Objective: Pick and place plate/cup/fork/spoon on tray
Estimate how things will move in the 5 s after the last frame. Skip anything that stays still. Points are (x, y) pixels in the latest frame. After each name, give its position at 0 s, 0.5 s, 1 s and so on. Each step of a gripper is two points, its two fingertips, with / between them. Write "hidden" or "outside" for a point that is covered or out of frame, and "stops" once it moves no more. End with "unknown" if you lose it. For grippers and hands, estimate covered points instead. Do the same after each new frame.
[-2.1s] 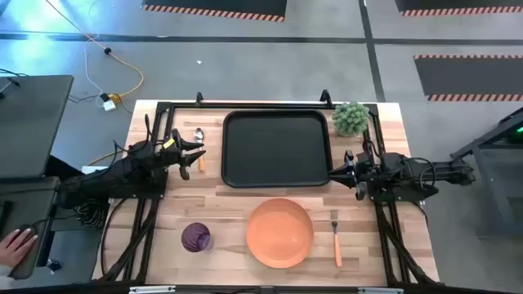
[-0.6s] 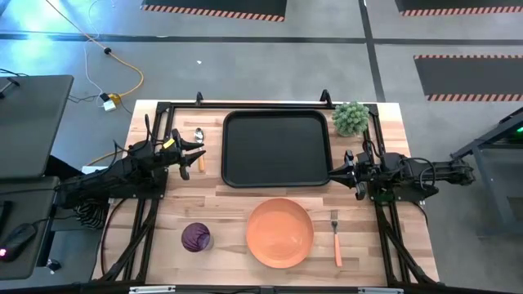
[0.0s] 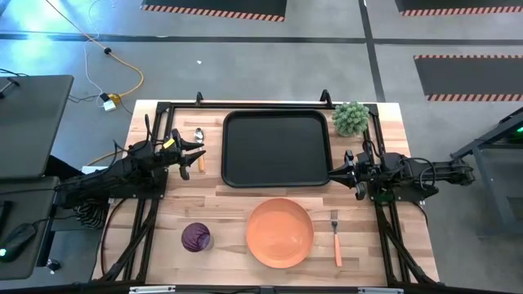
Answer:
robot's left gripper: (204, 146)/(206, 151) (204, 146)/(206, 151) (204, 146)/(206, 151) (204, 146)/(206, 151) (204, 146)/(206, 151) (204, 144)/(205, 150) (199, 138)/(199, 142) (189, 129)/(188, 133) (185, 132)/(184, 137) (179, 132)/(178, 138) (174, 129)/(172, 135)

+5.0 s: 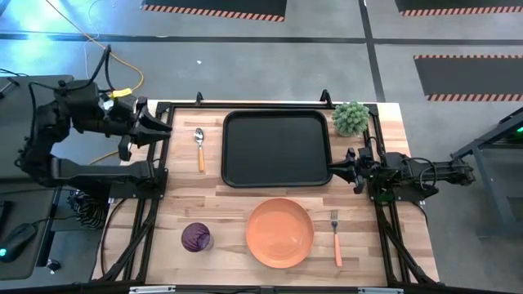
purple cup: (197, 238) (197, 238) (197, 238) (197, 238) (197, 238) (197, 238) (197, 238) (197, 238) (197, 238) (202, 237) (215, 227)
robot's left gripper: (174, 129)/(172, 135) (172, 136)/(171, 142) (185, 154)/(184, 160) (189, 186)/(187, 192) (191, 205)/(191, 212) (195, 218)/(195, 225) (199, 221)/(199, 228) (200, 219)/(200, 226) (201, 221)/(202, 228) (201, 224)/(202, 225) (212, 215)/(212, 215)

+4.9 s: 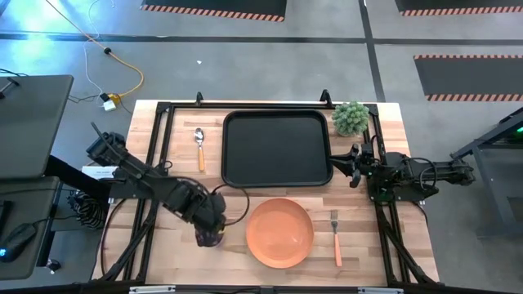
purple cup: (211, 234) (232, 199) (236, 147) (234, 120) (236, 99) (234, 109) (235, 118) (236, 121) stops
robot's left gripper: (208, 219)/(208, 219) (227, 184)/(227, 184) (228, 136)/(228, 136) (224, 109)/(224, 109) (225, 90)/(225, 90) (224, 99)/(224, 99) (229, 108)/(230, 108) stops
robot's right gripper: (329, 160)/(329, 158) (329, 161)/(329, 159) (329, 160)/(329, 158) (332, 151)/(332, 150) (334, 145)/(335, 144) stops

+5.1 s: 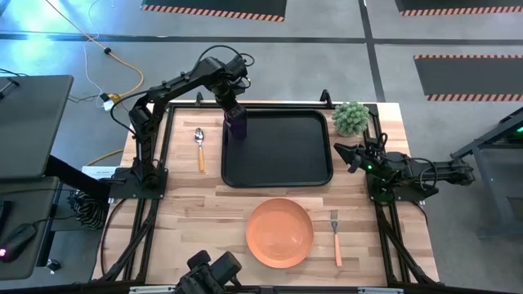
robot's left gripper: (229, 109)/(230, 111) (229, 106)/(232, 111) (227, 100)/(230, 104) (223, 94)/(227, 99) (234, 101)/(238, 107) (247, 115)/(250, 122) (251, 131)/(254, 138) (247, 142)/(249, 149) (238, 145)/(240, 152) (236, 147)/(238, 155) (240, 149)/(241, 157)
robot's right gripper: (334, 146)/(334, 145) (334, 146)/(334, 145) (334, 146)/(334, 145) (335, 146)/(335, 145) (348, 140)/(347, 138) (361, 137)/(359, 134) (343, 155)/(343, 153) (332, 179)/(334, 178) (331, 201)/(335, 200) (337, 221)/(341, 221) (338, 235)/(342, 235)

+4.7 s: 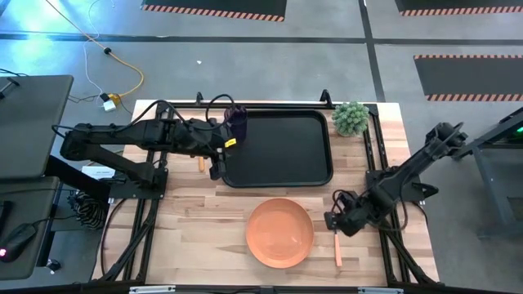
fork with pink handle: (336, 238) (336, 238) (336, 238) (336, 238) (336, 238) (329, 231) (313, 204) (313, 171) (321, 139) (320, 132) (316, 145)
robot's left gripper: (237, 148)/(238, 155) (240, 149)/(241, 157) (240, 149)/(241, 157) (240, 149)/(241, 157) (238, 150)/(239, 158) (224, 145)/(224, 153) (211, 138)/(211, 146) (207, 138)/(208, 146) (207, 135)/(208, 143) (206, 131)/(208, 139) (205, 128)/(208, 136)
robot's right gripper: (340, 229)/(344, 228) (339, 240)/(345, 239) (333, 238)/(343, 237) (332, 241)/(339, 239) (335, 240)/(336, 239) (329, 233)/(329, 233) (316, 201)/(317, 201) (312, 171)/(313, 171) (323, 133)/(324, 133) (320, 132)/(321, 132) (314, 149)/(315, 149)

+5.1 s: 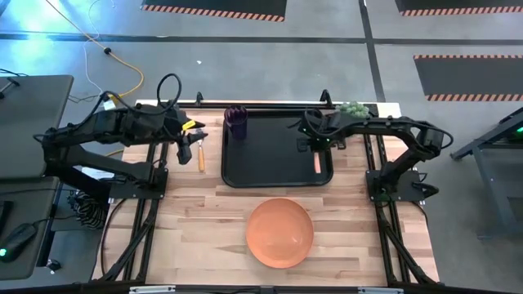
robot's left gripper: (205, 126)/(207, 134) (204, 120)/(207, 128) (202, 115)/(205, 122) stops
robot's right gripper: (314, 151)/(315, 151) (314, 150)/(315, 150) (313, 139)/(314, 139) (314, 147)/(315, 147) (316, 150)/(317, 150) (315, 149)/(316, 149) (315, 150)/(315, 150) (315, 152)/(316, 152) stops

